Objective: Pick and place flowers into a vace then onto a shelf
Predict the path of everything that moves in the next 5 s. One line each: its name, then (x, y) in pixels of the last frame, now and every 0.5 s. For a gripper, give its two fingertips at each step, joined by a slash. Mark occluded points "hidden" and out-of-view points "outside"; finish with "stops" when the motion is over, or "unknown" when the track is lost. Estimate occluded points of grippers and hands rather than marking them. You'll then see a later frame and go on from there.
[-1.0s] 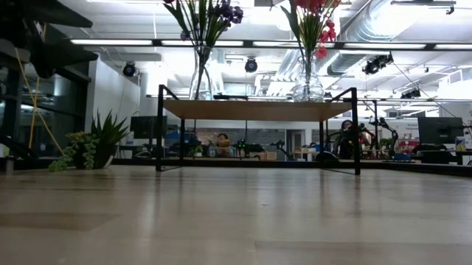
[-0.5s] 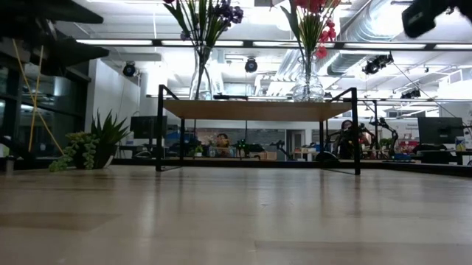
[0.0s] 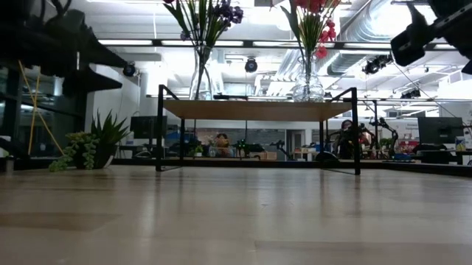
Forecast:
robot's left gripper: (123, 84)/(129, 62) (123, 88)/(128, 69) (125, 99)/(132, 83) (125, 100)/(132, 85) (128, 95)/(134, 80) (128, 106)/(137, 96) (131, 99)/(140, 85) (130, 104)/(139, 87) stops
robot's right gripper: outside (417, 2)/(386, 26) (376, 47)/(362, 63) (367, 55)/(358, 70) (366, 61)/(359, 74) (367, 63)/(359, 75) (375, 55)/(363, 73) stops

